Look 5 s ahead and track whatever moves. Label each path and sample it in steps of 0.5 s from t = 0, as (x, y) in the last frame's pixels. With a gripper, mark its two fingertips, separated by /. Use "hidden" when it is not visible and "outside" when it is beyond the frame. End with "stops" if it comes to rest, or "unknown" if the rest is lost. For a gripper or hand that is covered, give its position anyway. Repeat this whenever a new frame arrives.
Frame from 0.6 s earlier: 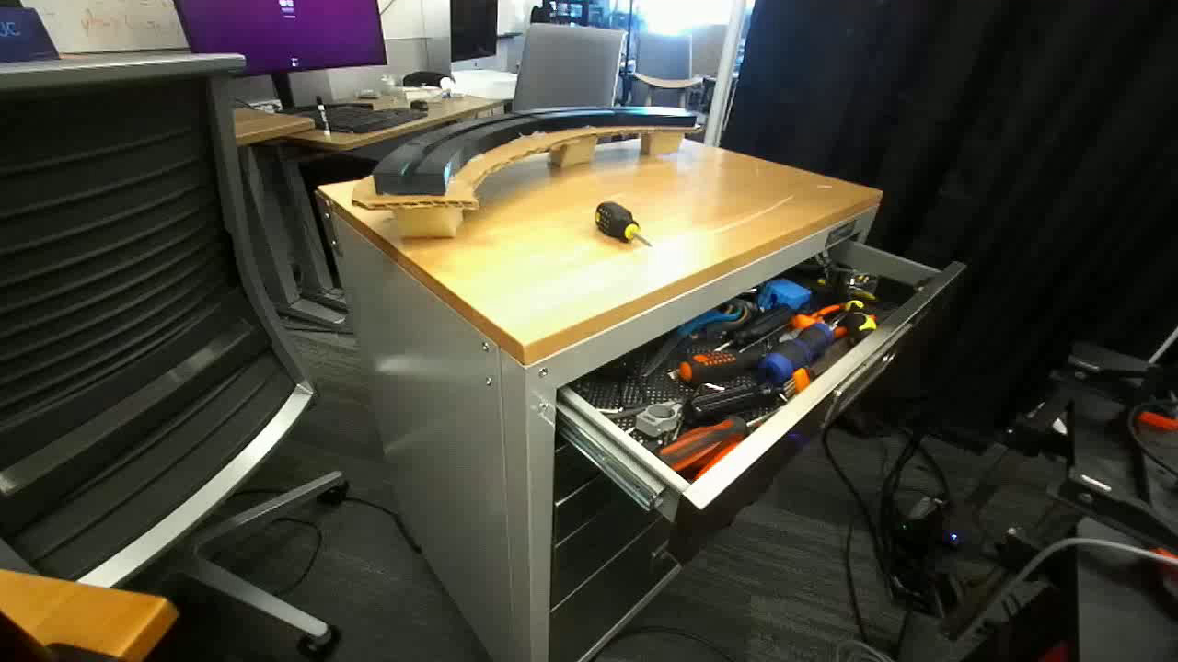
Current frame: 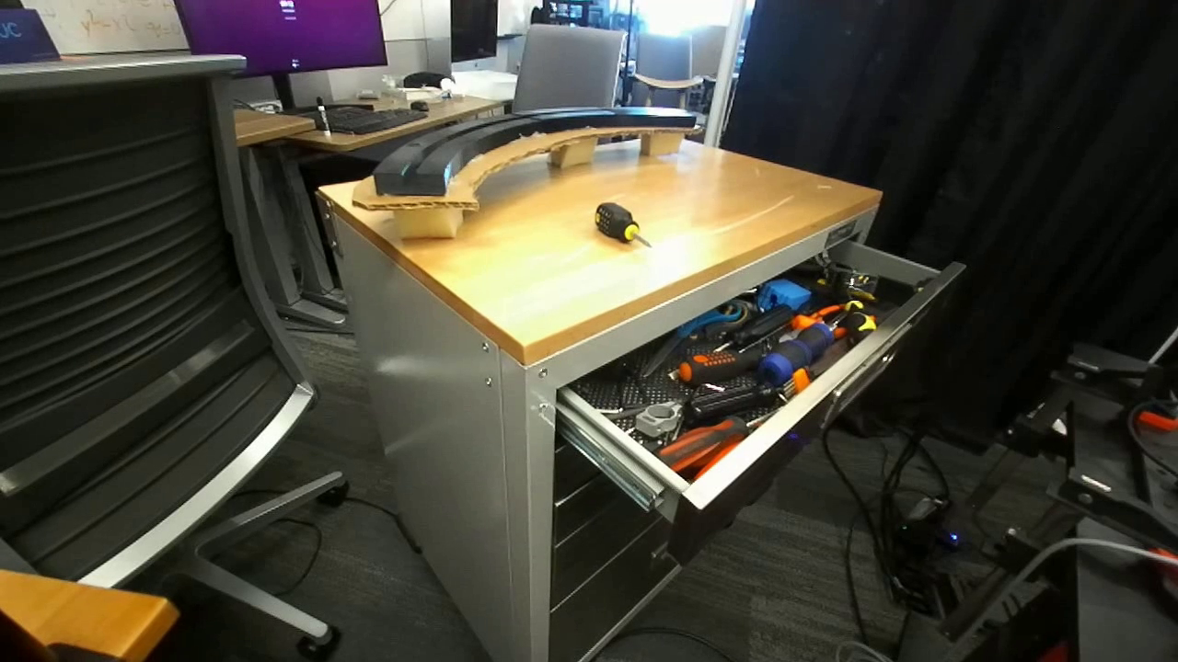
black and yellow stubby screwdriver: (622, 224) (622, 224) (622, 224) (622, 224) (635, 230) (654, 237) (701, 256) (701, 321) (661, 381) (644, 390) (642, 388)
gripper: outside (821, 69)/(771, 49) (673, 158)/(611, 158) (628, 188)/(566, 200) (628, 207)/(595, 214) (635, 213)/(613, 217) (707, 232)/(687, 242) (734, 248)/(702, 269) (762, 247)/(709, 282) (851, 290)/(788, 332) (928, 358)/(853, 398)

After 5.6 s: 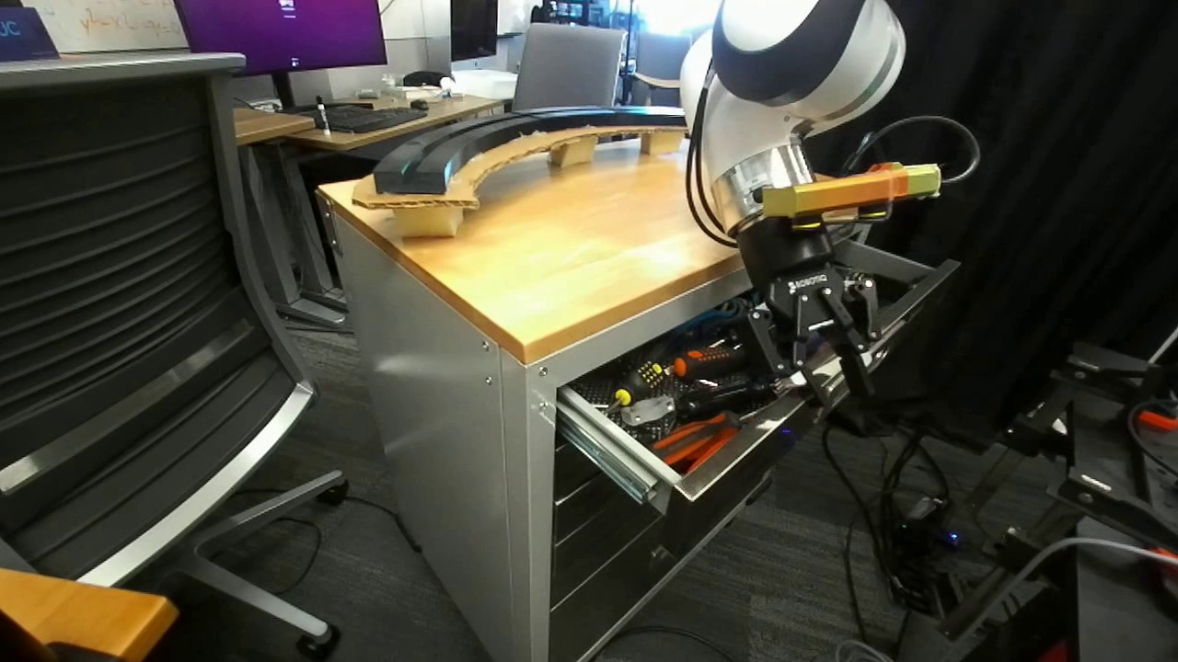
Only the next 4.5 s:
black and yellow stubby screwdriver: (637, 384) (611, 372) hidden hidden hidden hidden hidden hidden hidden hidden
black-fronted metal tool drawer: (751, 368) (727, 356) (702, 343) (682, 332) (678, 331) (674, 329) (668, 326) stops
gripper: (866, 398)/(824, 415) (814, 381)/(810, 383) (763, 344)/(760, 347) (758, 320)/(756, 324) (755, 321)/(753, 324) (742, 330)/(739, 333) (725, 331)/(722, 333) (720, 329)/(717, 331) (741, 270)/(714, 285) (800, 76)/(763, 80)

